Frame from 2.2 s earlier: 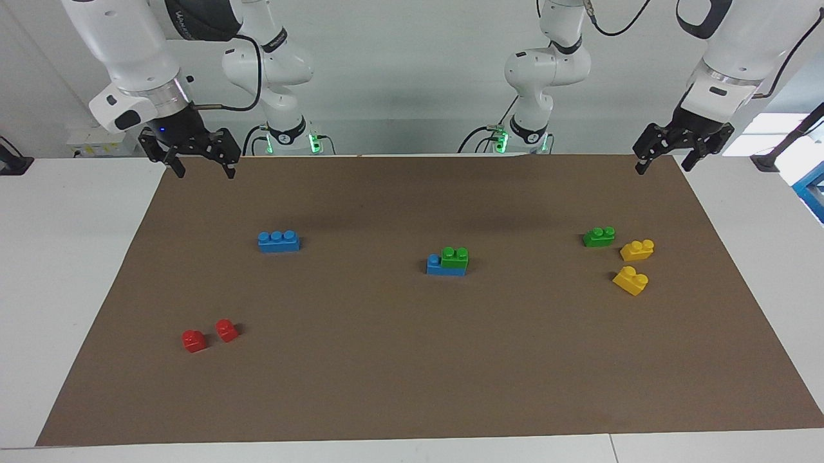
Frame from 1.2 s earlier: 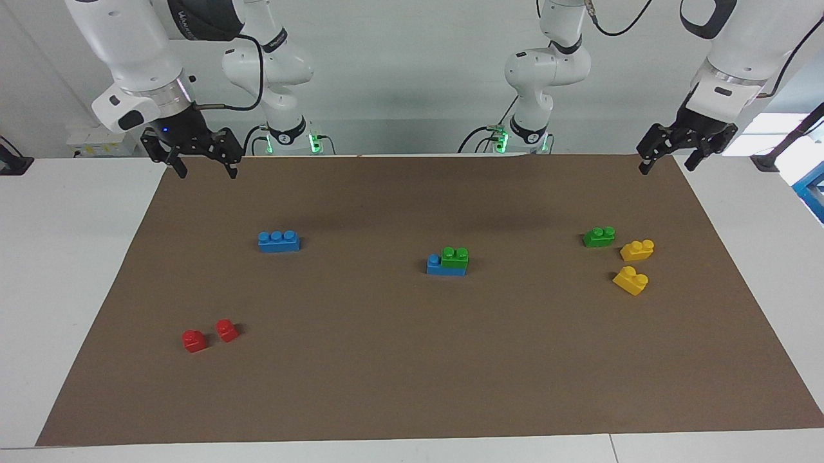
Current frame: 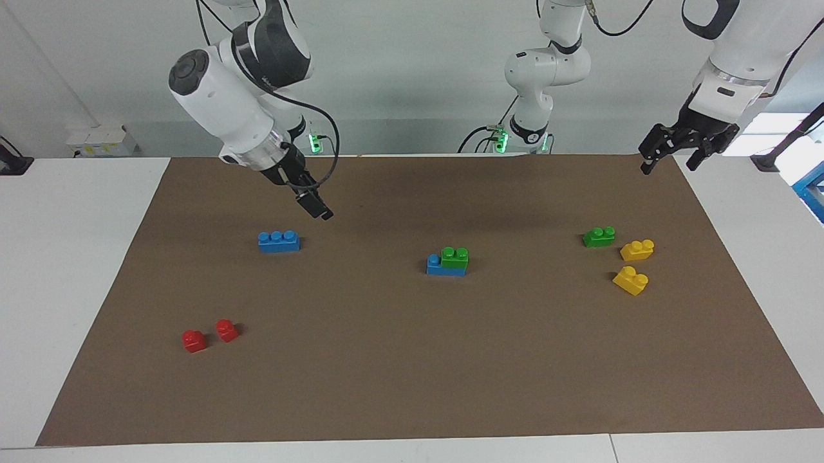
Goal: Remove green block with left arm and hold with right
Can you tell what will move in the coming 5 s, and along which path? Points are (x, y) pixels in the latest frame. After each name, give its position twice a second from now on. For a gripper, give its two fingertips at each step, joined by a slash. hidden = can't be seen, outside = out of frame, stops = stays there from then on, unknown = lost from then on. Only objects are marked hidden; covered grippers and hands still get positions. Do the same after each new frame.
robot's left gripper: (649, 170)/(691, 166) (647, 171)/(689, 167) (647, 171)/(689, 167) (646, 172)/(687, 167) (630, 179)/(661, 164) (597, 187)/(614, 162) (563, 195)/(568, 168) (530, 208)/(528, 180) (500, 235)/(494, 206) (487, 249)/(480, 220) (474, 254)/(466, 224)
robot's right gripper: (319, 190)/(331, 217) (358, 210)/(365, 241) (386, 218)/(389, 250) (405, 227)/(407, 255) (421, 234)/(422, 262) (425, 240)/(424, 268) (427, 246)/(425, 273) (433, 248)/(431, 274) (432, 254)/(432, 273) stops

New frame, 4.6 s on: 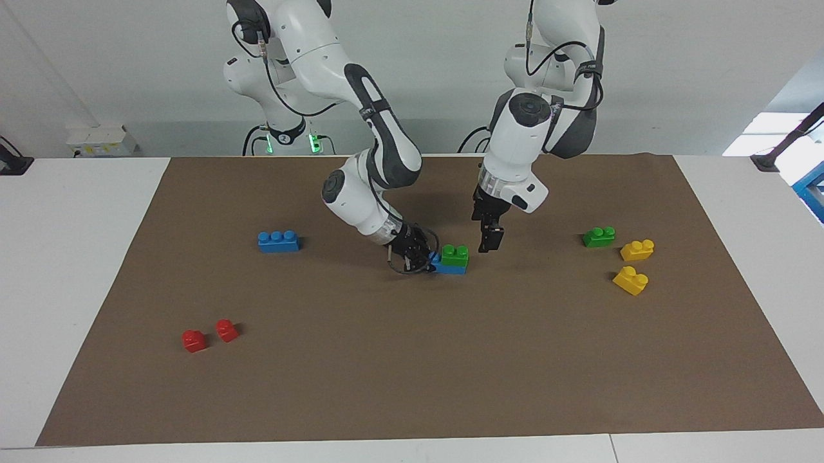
green block: (455, 256) (454, 255) (454, 256) (453, 257) (453, 257) (463, 254) (484, 247) (506, 240) (531, 239) (560, 241) (586, 244)
long blue block: (445, 265) (445, 264) (445, 265) (445, 266) (445, 266) (443, 267) (437, 270) (431, 272) (382, 278) (314, 284) (281, 281)
robot's left gripper: (483, 252)/(476, 222) (471, 254)/(463, 224) (464, 263)/(455, 234) (464, 268)/(455, 239) (460, 265)/(455, 248) (460, 263)/(457, 252) (478, 253)/(475, 242) (506, 243)/(503, 232) (543, 248)/(542, 236) (577, 248)/(579, 237) (593, 252)/(596, 242)
robot's right gripper: (433, 259)/(433, 270) (433, 259)/(433, 270) (433, 261)/(433, 271) (433, 261)/(433, 272) (433, 261)/(433, 272) (433, 261)/(433, 272) (435, 261)/(436, 272) (430, 265)/(430, 275) (346, 279)/(346, 291) (284, 281)/(282, 292) (268, 278)/(266, 289)

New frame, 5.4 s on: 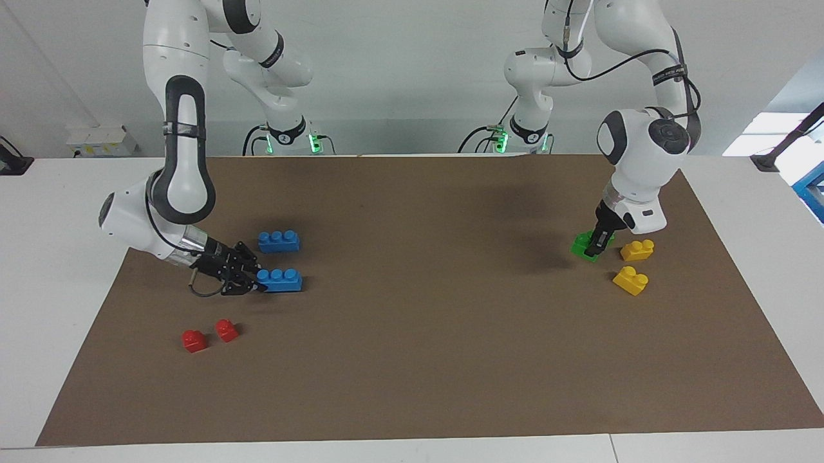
green block: (586, 247) (581, 255) (578, 262) stops
robot's left gripper: (588, 256)/(592, 247) (585, 263)/(590, 254) (581, 270)/(586, 261) (582, 271)/(587, 263) (580, 273)/(589, 258) (587, 273)/(603, 252) (619, 249)/(642, 230) (624, 203)/(655, 190) (628, 168)/(664, 158) (631, 142)/(673, 136) (628, 125)/(672, 121)
robot's right gripper: (268, 278)/(266, 289) (267, 276)/(265, 289) (261, 262)/(255, 292) (211, 246)/(212, 275) (180, 216)/(205, 234) (182, 174)/(225, 177) (190, 171)/(238, 171) (193, 172)/(240, 172) (191, 170)/(238, 173) (183, 170)/(229, 174) (183, 171)/(229, 175)

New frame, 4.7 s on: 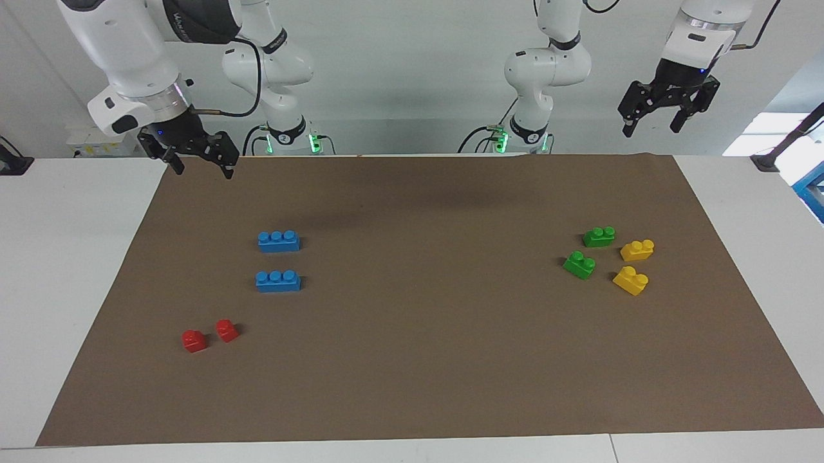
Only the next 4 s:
robot's left gripper: (631, 132)/(675, 128) (626, 117)/(671, 114) (622, 117)/(666, 116) (619, 130)/(662, 129) (618, 129)/(661, 129) (616, 129)/(660, 129) (612, 137)/(655, 138) (615, 154)/(658, 155) (617, 152)/(660, 153)

